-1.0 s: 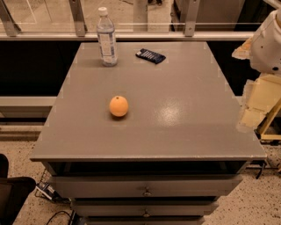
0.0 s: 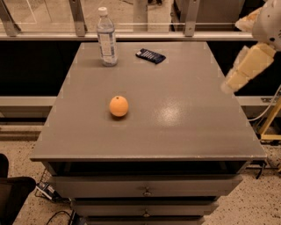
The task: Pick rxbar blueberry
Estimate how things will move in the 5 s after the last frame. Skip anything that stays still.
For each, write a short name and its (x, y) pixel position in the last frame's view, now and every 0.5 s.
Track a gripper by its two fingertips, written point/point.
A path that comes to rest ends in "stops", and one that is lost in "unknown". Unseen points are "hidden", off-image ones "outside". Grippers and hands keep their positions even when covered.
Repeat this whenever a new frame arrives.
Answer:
robot gripper: (226, 89)/(237, 25) (204, 63)/(228, 5) (177, 52)/(208, 2) (169, 46)/(201, 0) (169, 46)/(200, 0) (160, 46)/(192, 4) (153, 48)/(182, 15) (146, 52)/(173, 21) (142, 56)/(168, 28) (140, 61)/(166, 36) (140, 63)/(165, 38)

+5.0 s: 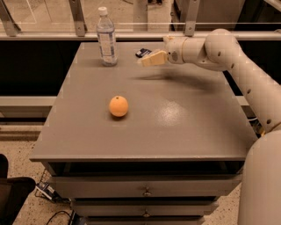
robot gripper: (140, 63)/(165, 38) (143, 61)/(167, 38) (145, 61)/(168, 39) (146, 61)/(169, 41) (145, 62)/(168, 43) (145, 63)/(167, 44) (143, 64)/(166, 45) (141, 65)/(164, 46) (140, 63)/(159, 47) (143, 59)/(154, 49) (144, 57)/(152, 49)

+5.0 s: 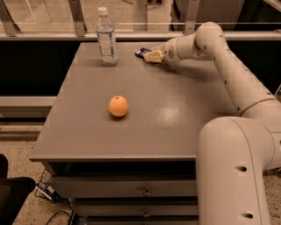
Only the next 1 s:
dark blue rxbar snack bar: (149, 55) (154, 54) (161, 50)
robot gripper: (144, 57)/(152, 49) (149, 56)/(157, 48) (157, 52)/(165, 43)

